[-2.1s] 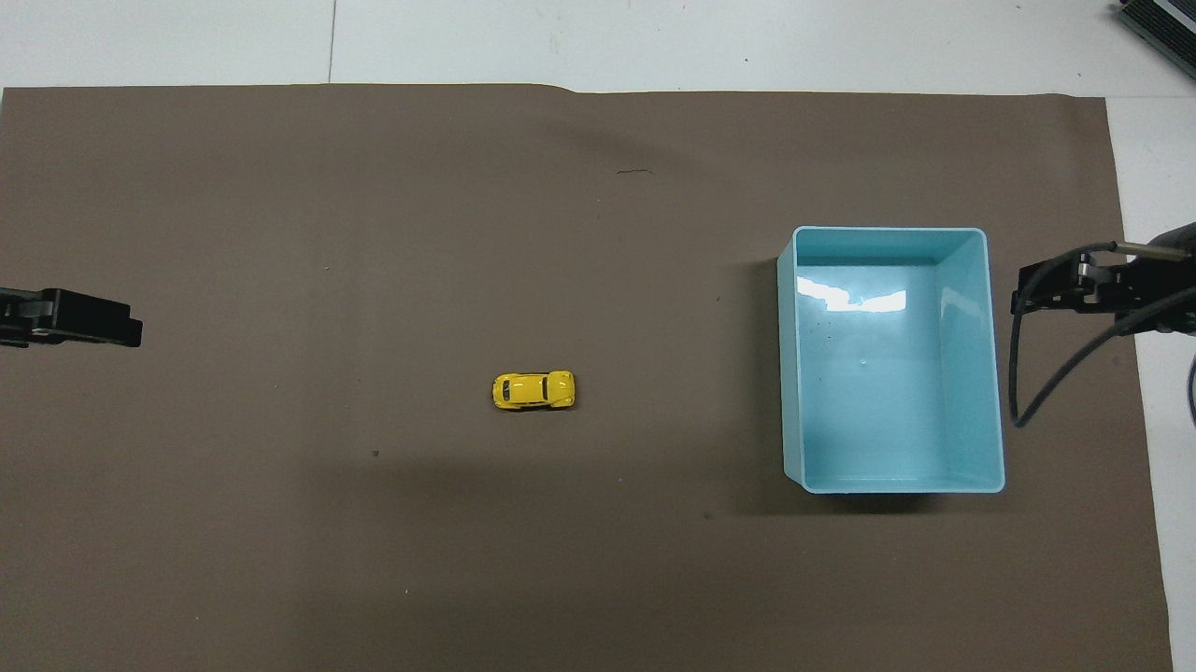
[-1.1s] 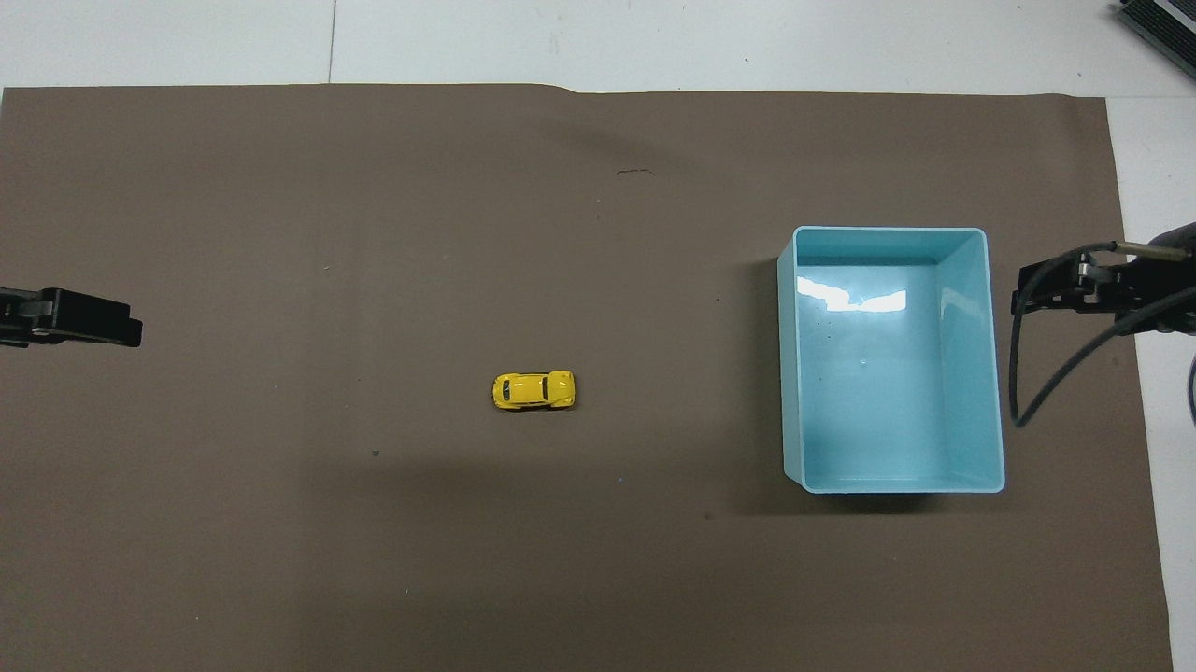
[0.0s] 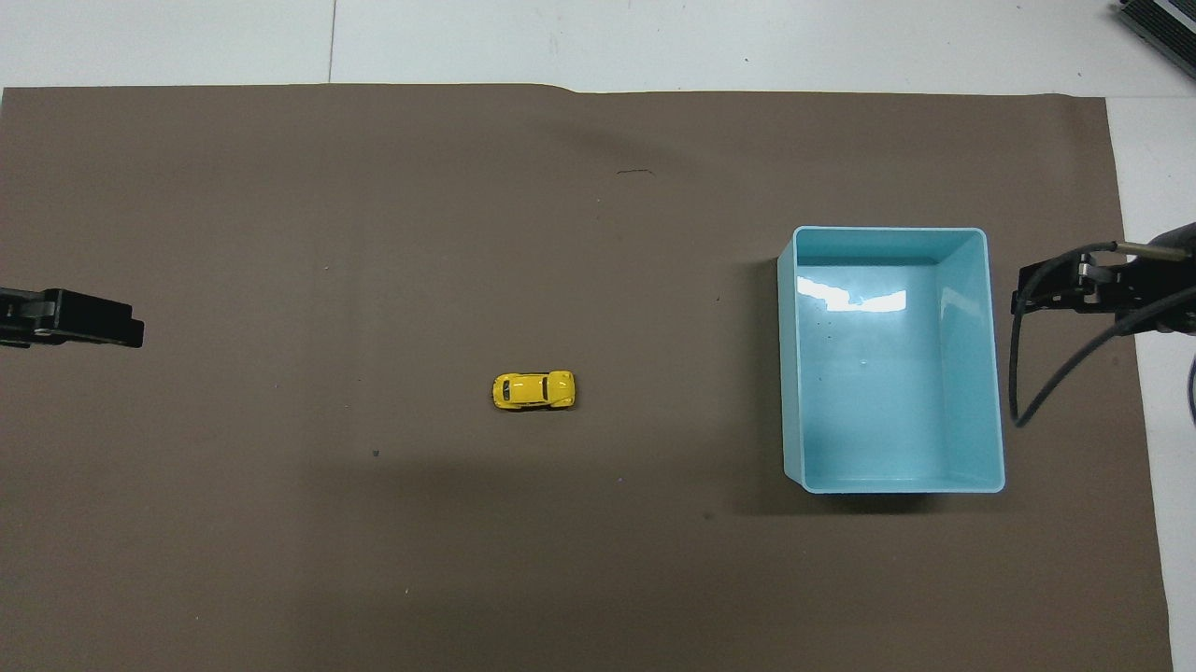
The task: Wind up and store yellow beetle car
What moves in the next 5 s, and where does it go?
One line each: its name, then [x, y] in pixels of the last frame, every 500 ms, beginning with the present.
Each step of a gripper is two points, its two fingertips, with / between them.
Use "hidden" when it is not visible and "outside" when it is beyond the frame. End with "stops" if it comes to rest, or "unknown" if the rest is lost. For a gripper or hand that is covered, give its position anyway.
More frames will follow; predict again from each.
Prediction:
robot's left gripper: [129, 333]/[22, 334] [126, 329]/[20, 341] [178, 327]/[85, 374] [249, 311]/[195, 388] [291, 288]/[271, 371] [298, 281]/[291, 366] [420, 303]/[432, 379] [507, 325]/[521, 393] [528, 361]/[540, 426] [528, 376]/[533, 414] [511, 380]/[515, 410]

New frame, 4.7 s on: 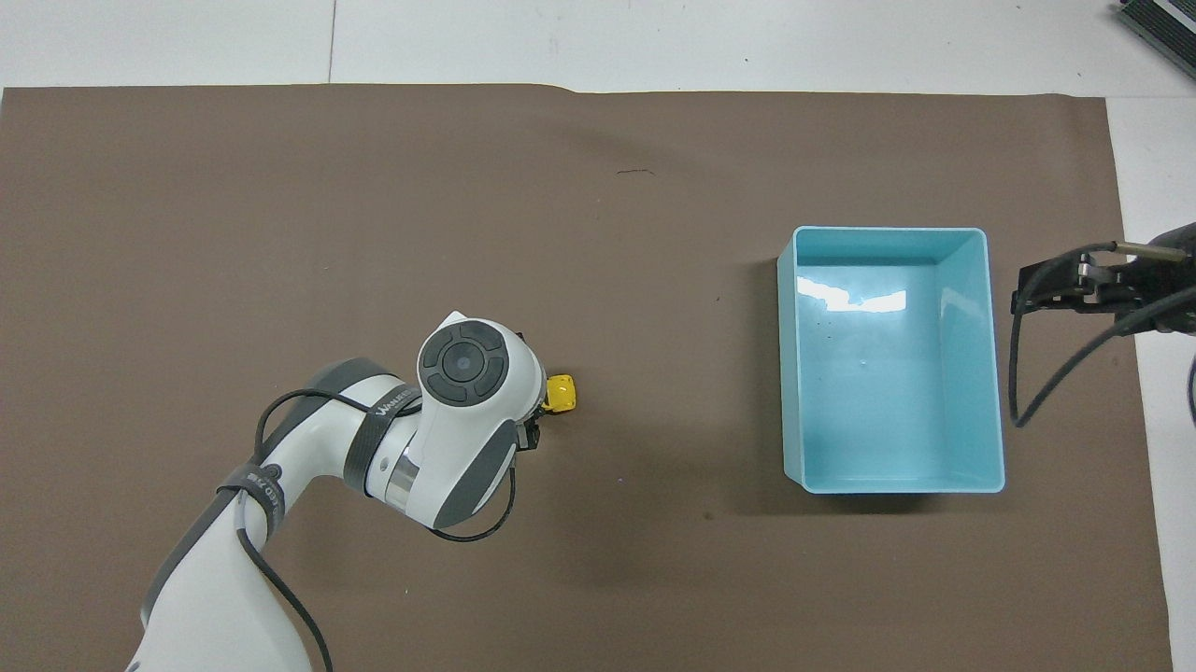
yellow beetle toy car: [534, 394] [496, 394] [437, 388] [403, 385] [420, 383] [550, 366] [703, 342] [738, 338] stops
robot's left gripper: [527, 379]/[531, 410] [487, 378]/[491, 408] [420, 369]/[423, 400] [389, 367]/[391, 397] [377, 338]/[382, 397] [370, 308]/[374, 374] [368, 289]/[373, 357] [372, 280]/[367, 349] [322, 230]/[311, 305] [237, 200]/[213, 282] [233, 221]/[175, 286]
robot's right gripper: [1116, 321]/[1019, 303] [1116, 321]/[1019, 303] [1116, 321]/[1019, 303] [1116, 321]/[1019, 303] [1116, 321]/[1019, 303] [1114, 324]/[1018, 302] [1091, 341]/[1003, 291] [1032, 355]/[972, 276] [906, 349]/[877, 267] [810, 336]/[807, 260] [768, 341]/[773, 270]

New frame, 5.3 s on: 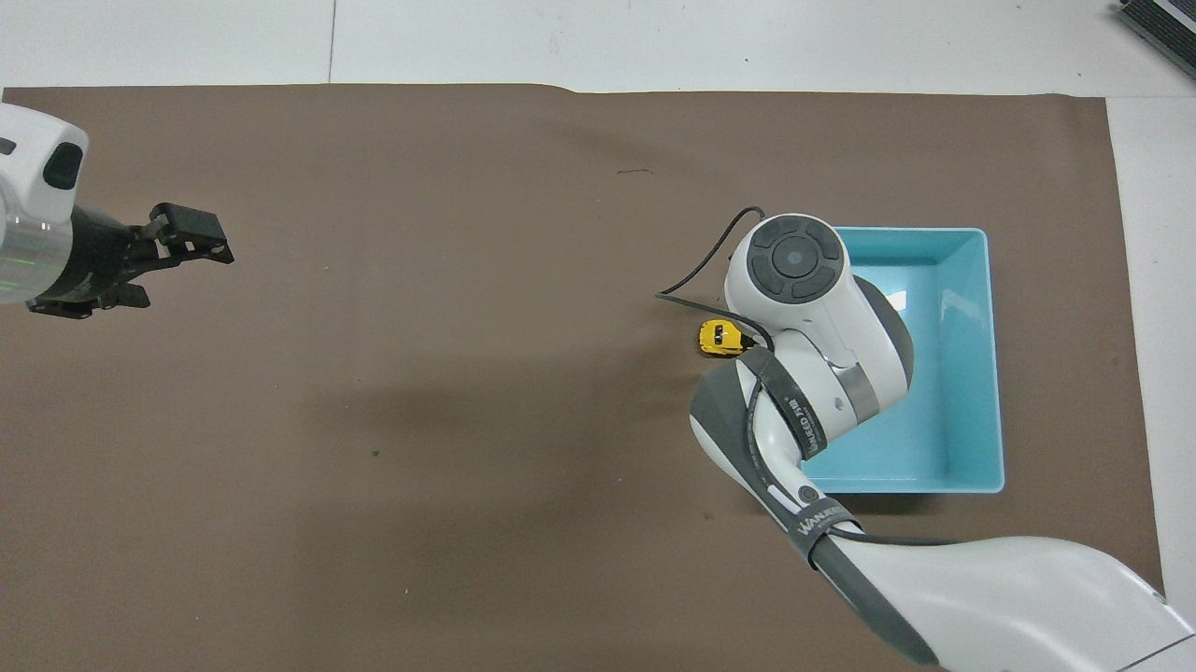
yellow beetle toy car: [740, 338] [740, 338] [740, 338] hidden [730, 319] [803, 325] [863, 337] [888, 344] [886, 361] [875, 384] [873, 398]
robot's left gripper: [221, 251]/[143, 293] [174, 299]/[82, 316] [137, 319]/[31, 330] [133, 333]/[27, 343] [120, 334]/[13, 345] stops
robot's right gripper: [750, 350]/[752, 282] [738, 366]/[737, 303] [736, 354]/[734, 321] [707, 347]/[704, 314] [730, 330]/[717, 295] [807, 335]/[779, 307] [885, 348]/[848, 332] [902, 346]/[864, 340] [912, 356]/[876, 355] [886, 387]/[853, 387] [891, 397]/[859, 398]

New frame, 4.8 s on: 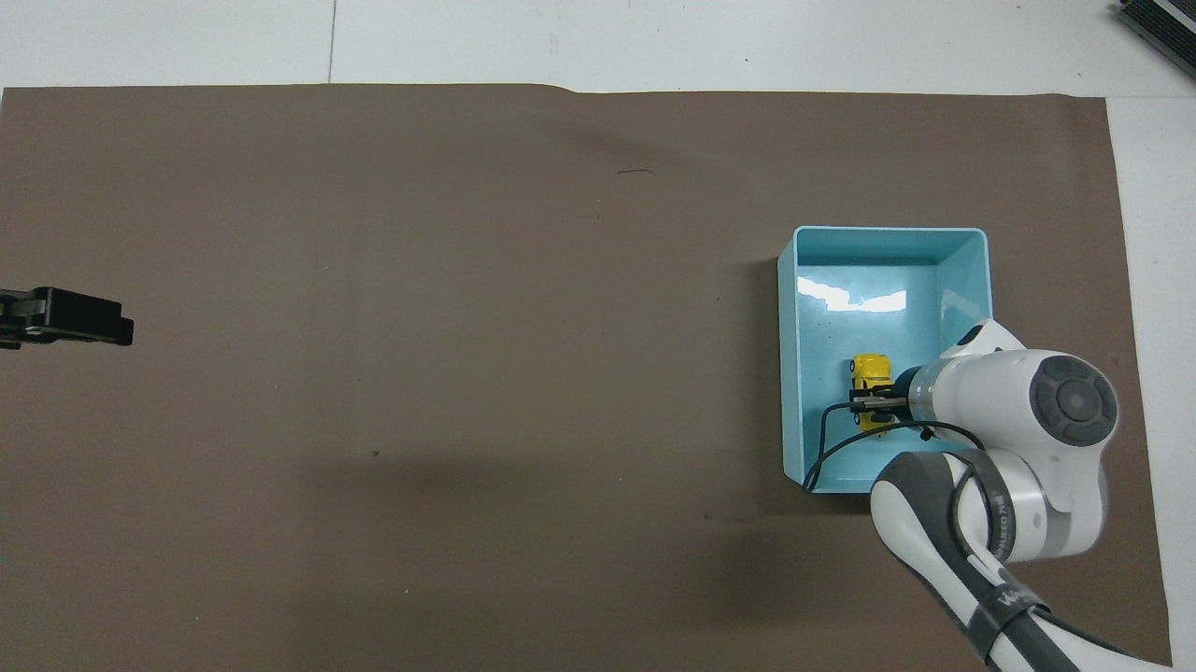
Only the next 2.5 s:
robot's right gripper: [887, 395]/[855, 396] [903, 397]/[845, 400] [940, 351]/[867, 356] [1029, 325]/[945, 325] [1077, 330]/[978, 321] [1137, 330]/[1027, 329]

